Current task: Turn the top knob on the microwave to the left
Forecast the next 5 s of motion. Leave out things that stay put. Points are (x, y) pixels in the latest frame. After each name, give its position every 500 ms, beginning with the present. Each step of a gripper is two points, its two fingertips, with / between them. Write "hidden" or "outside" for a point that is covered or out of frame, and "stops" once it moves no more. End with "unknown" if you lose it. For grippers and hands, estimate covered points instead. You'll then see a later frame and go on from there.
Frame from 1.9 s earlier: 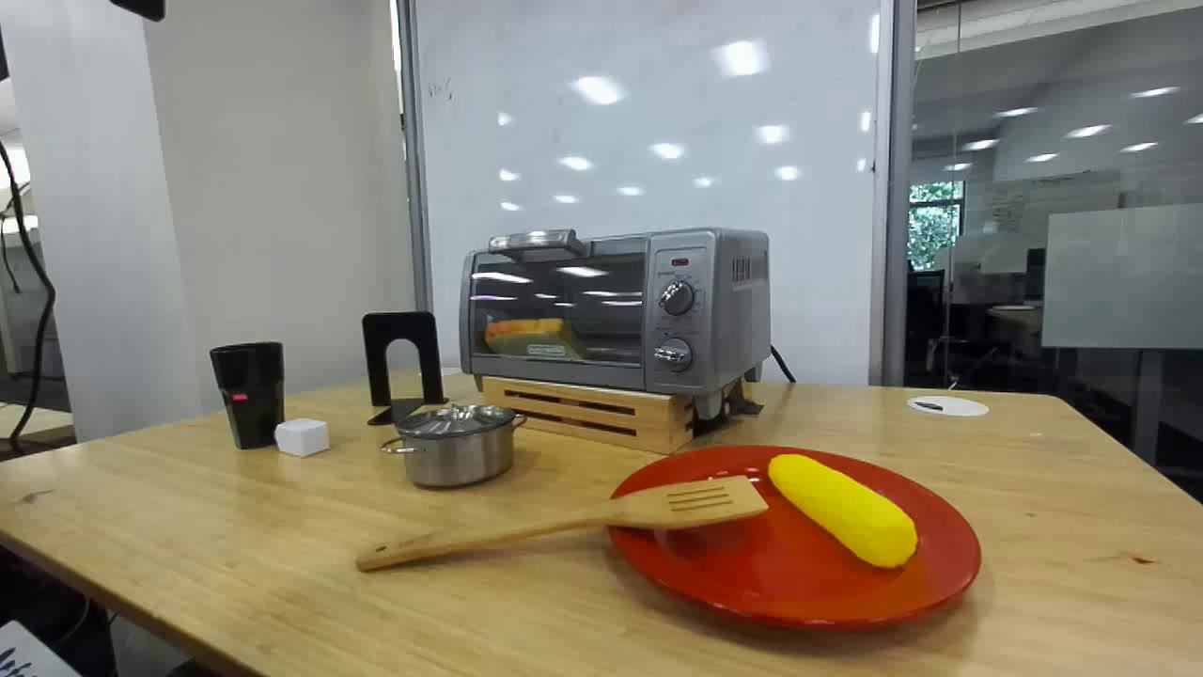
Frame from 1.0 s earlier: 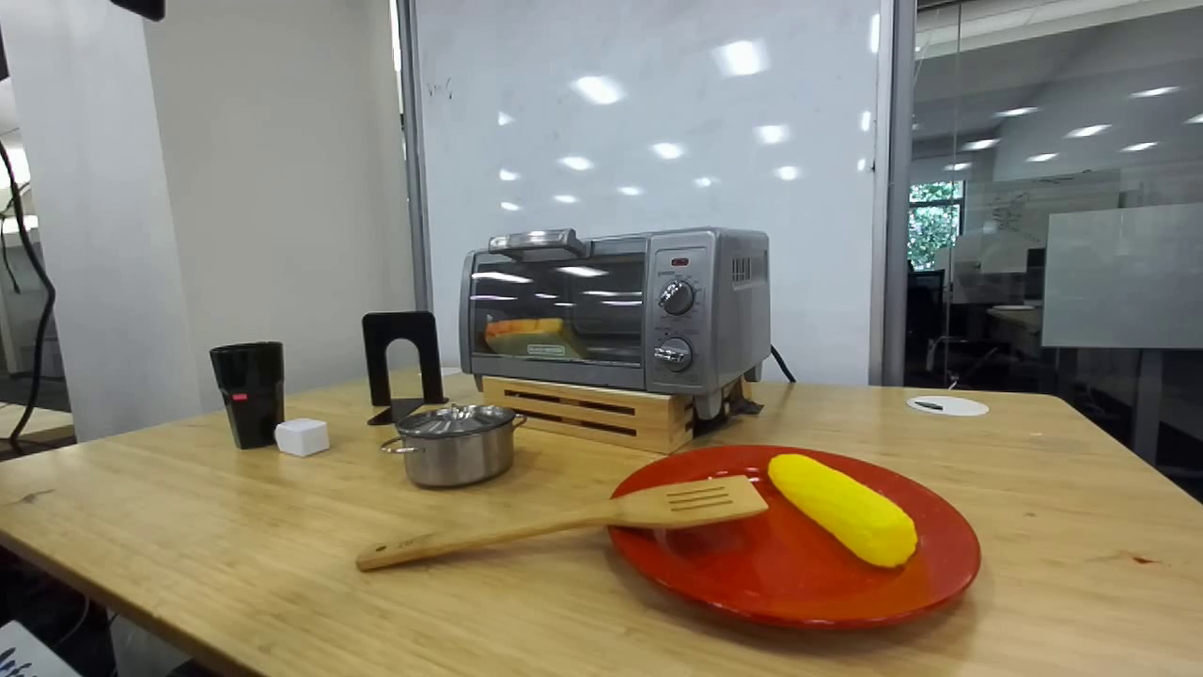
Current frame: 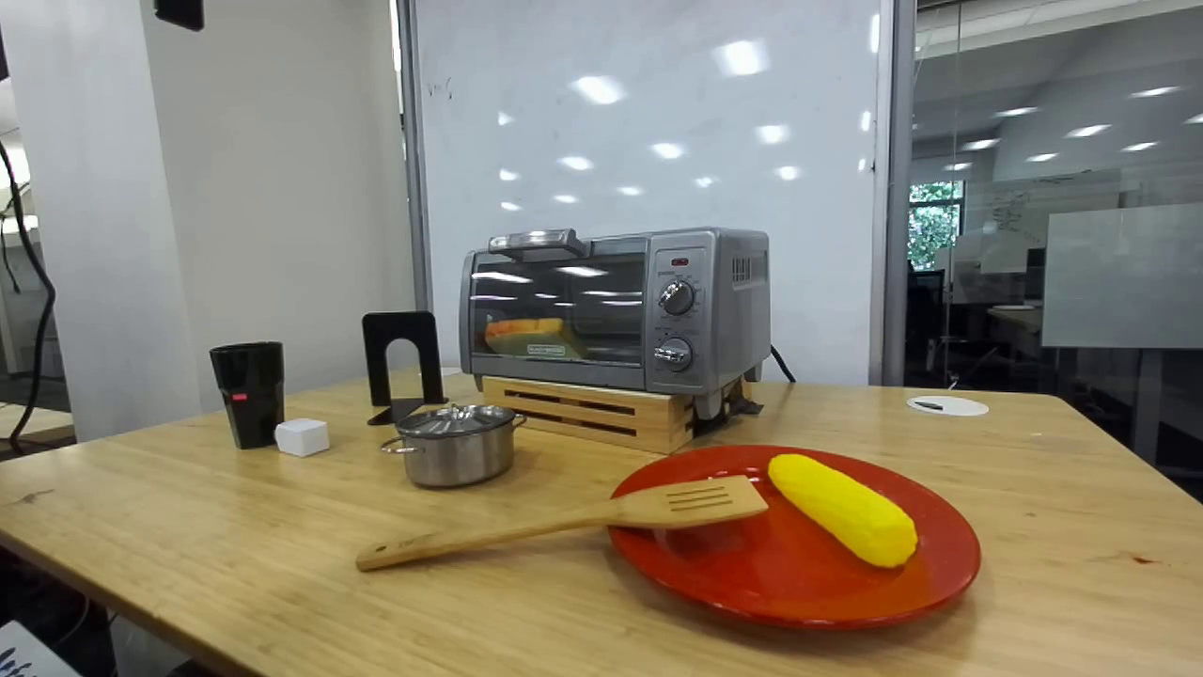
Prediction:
gripper: outside/(186, 18) outside/(189, 19) outside/(192, 21) outside/(176, 23) outside/(176, 24) outside/(175, 24) outside/(191, 27) outside/(236, 33) outside/(221, 33) stops

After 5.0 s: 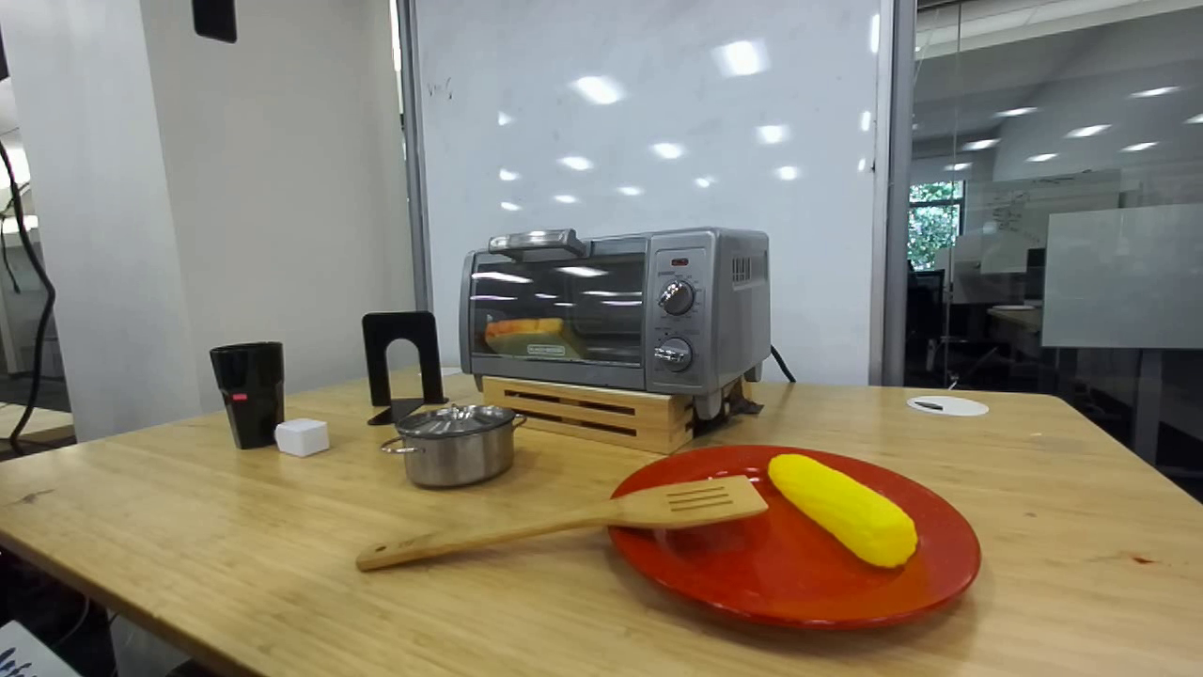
gripper: outside/(220, 33) outside/(222, 34) outside/(227, 34) outside/(301, 39) (496, 121)/(496, 135) (556, 152)/(522, 162) (555, 111)/(494, 129) (554, 86)/(481, 103) (559, 98)/(484, 111) (548, 104)/(476, 112) (514, 113)/(452, 112)

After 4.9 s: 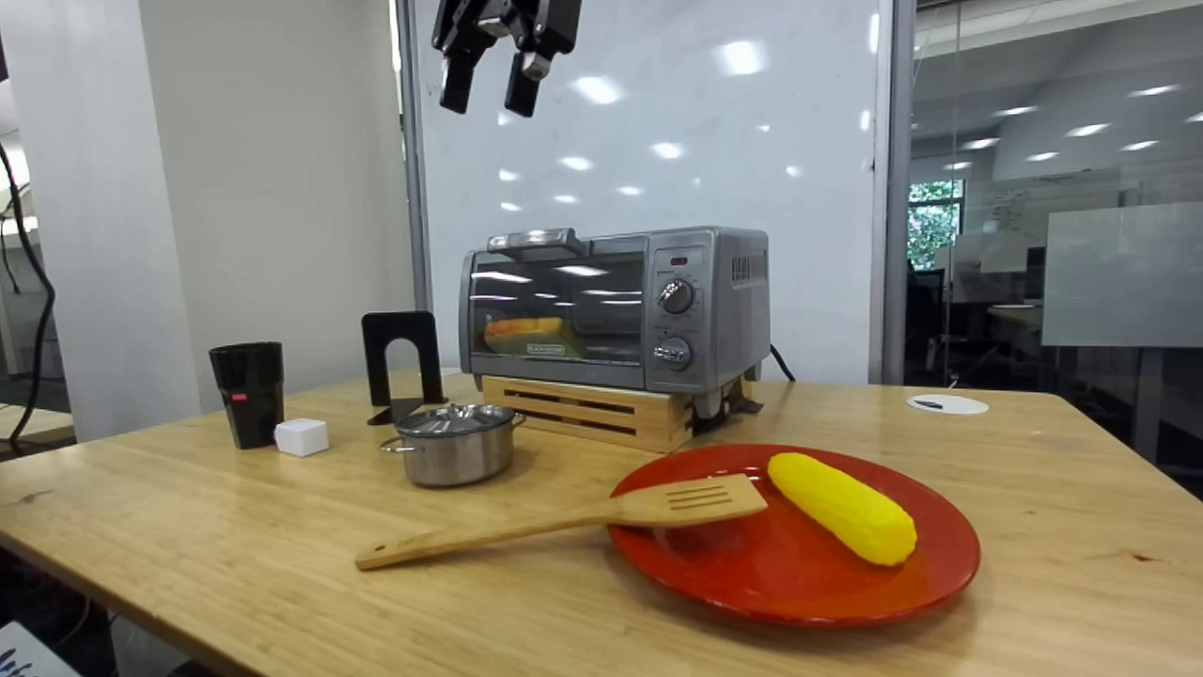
gripper: (521, 113)/(457, 112) (504, 110)/(451, 112) (531, 107)/(441, 107) (557, 91)/(480, 109) (527, 94)/(478, 115) (496, 111)/(449, 127) (471, 126)/(428, 139) (467, 128)/(425, 141) (450, 134)/(425, 141) (425, 139)/(434, 139) (463, 96)/(432, 134)

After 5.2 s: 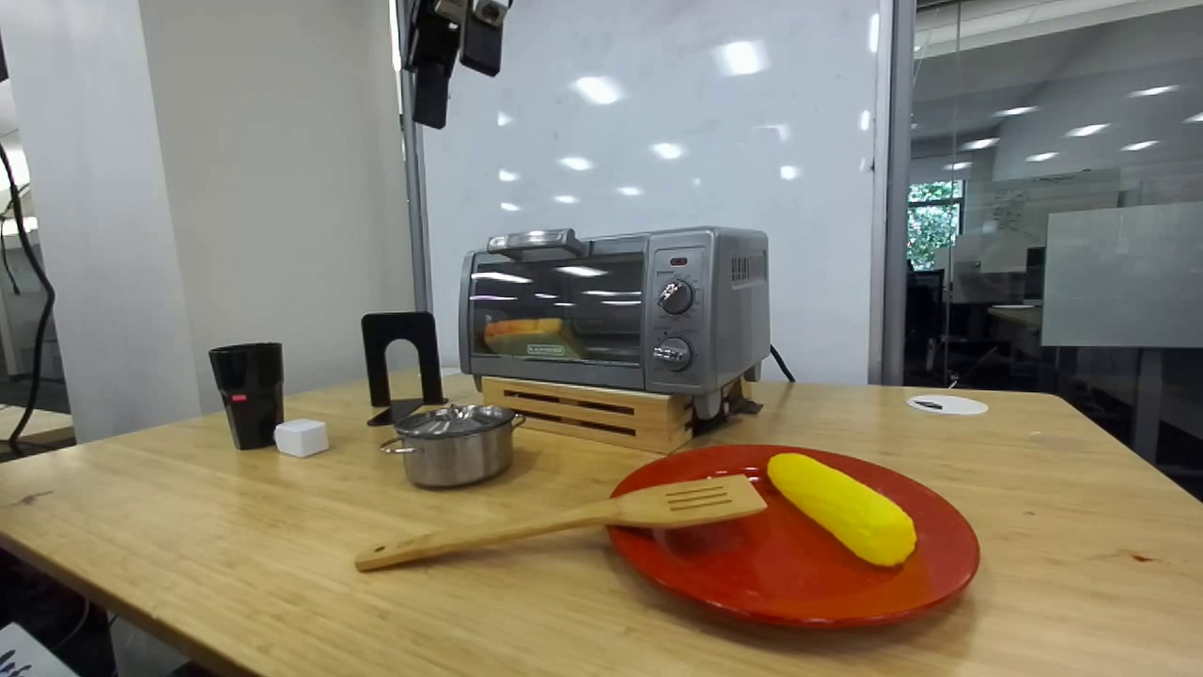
gripper: (485, 69)/(433, 122) outside/(510, 38) outside/(515, 48) outside/(467, 89) (553, 13)/(467, 95) (591, 44)/(479, 96) (602, 64)/(483, 89) (608, 71)/(492, 82) (583, 79)/(458, 104) (541, 56)/(435, 94) outside/(477, 51)

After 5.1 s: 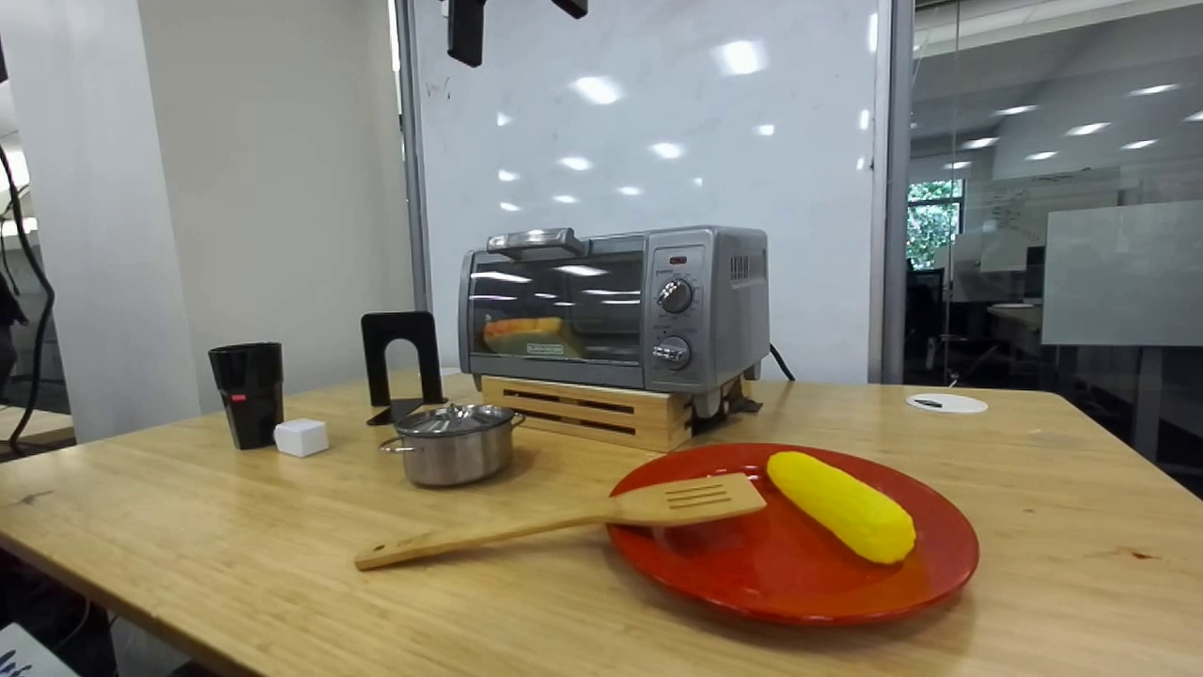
gripper: (574, 7)/(473, 57) (576, 5)/(475, 55) (646, 17)/(564, 57) (713, 55)/(633, 91) (729, 152)/(642, 174) (703, 227)/(622, 240) (670, 237)/(591, 244) (667, 254)/(592, 256) (682, 292)/(614, 282) (687, 274)/(608, 253) (704, 302)/(631, 275)

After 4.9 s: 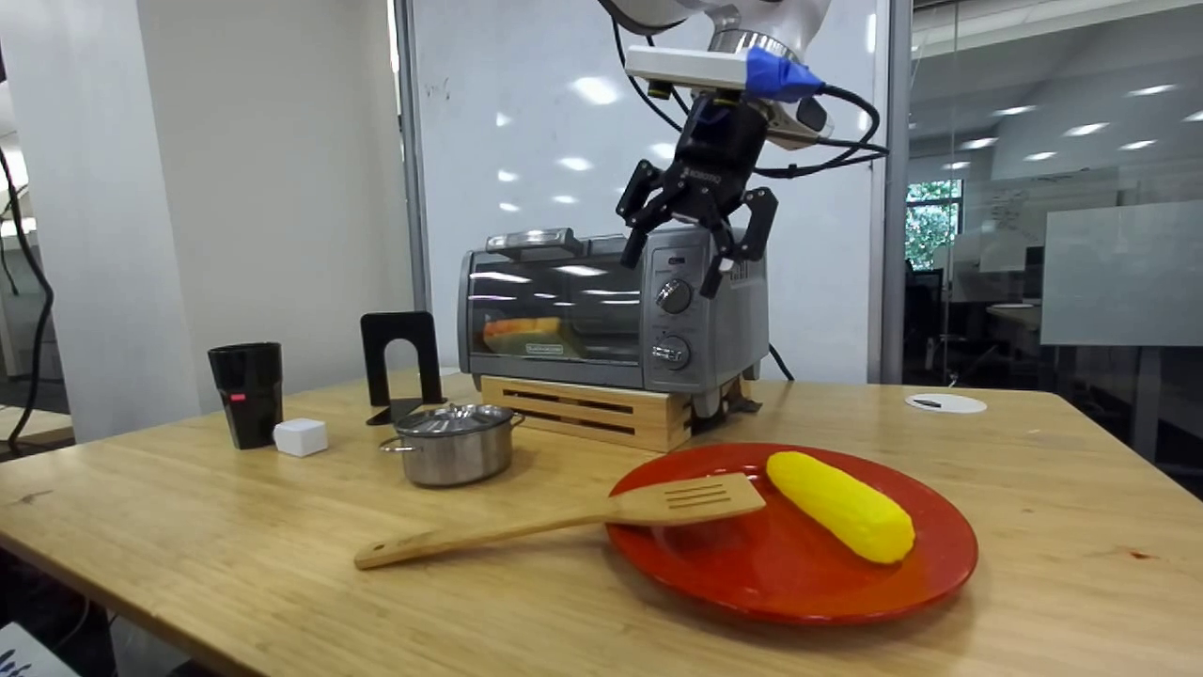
top oven knob: (677, 295) (677, 295) (677, 295) (677, 295) (677, 295) (677, 295) (682, 294) (705, 292) (723, 292) stops
gripper: (706, 299)/(631, 272) (689, 295)/(624, 269) (694, 308)/(629, 282) (694, 316)/(630, 289) (689, 317)/(635, 294) (672, 316)/(652, 308) (676, 313)/(667, 311) (714, 309)/(703, 309) (738, 305)/(727, 309) (760, 267)/(708, 294) (751, 188)/(662, 234)

